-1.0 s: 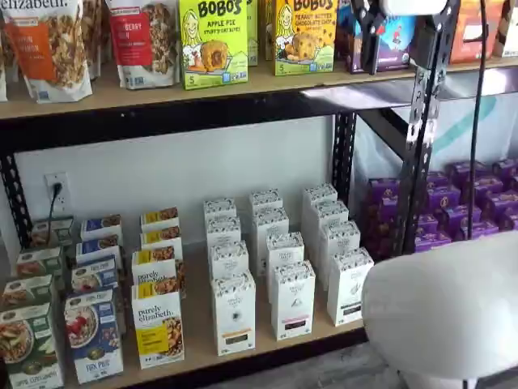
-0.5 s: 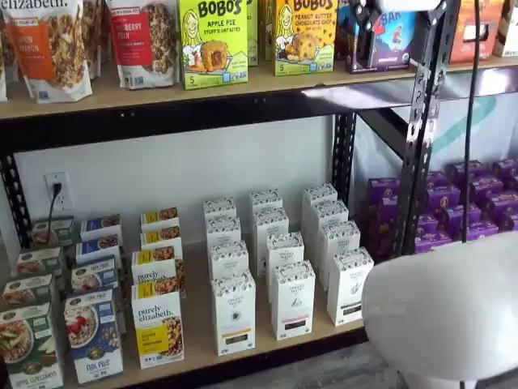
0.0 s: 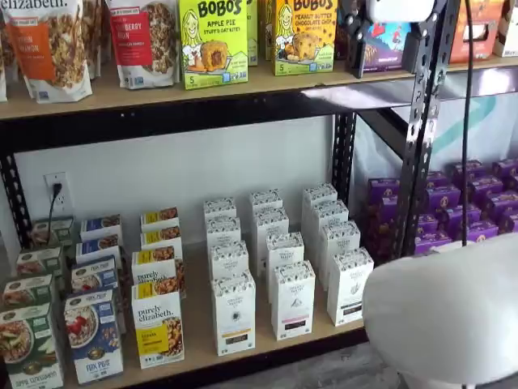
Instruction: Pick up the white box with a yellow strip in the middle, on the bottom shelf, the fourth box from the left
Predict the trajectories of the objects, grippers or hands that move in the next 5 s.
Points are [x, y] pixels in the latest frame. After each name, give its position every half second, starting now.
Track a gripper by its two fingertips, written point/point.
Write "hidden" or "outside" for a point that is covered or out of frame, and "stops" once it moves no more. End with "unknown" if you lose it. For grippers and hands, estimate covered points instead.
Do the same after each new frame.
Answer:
gripper: [357, 71]/[406, 68] [343, 97]/[390, 92] [328, 126]/[373, 119] [308, 156]/[351, 148] [293, 185]/[335, 178] [277, 205]/[318, 199] [268, 220]/[308, 211] [257, 227]/[295, 219] [253, 245]/[290, 236] [245, 278]/[281, 268] [240, 295]/[275, 287]

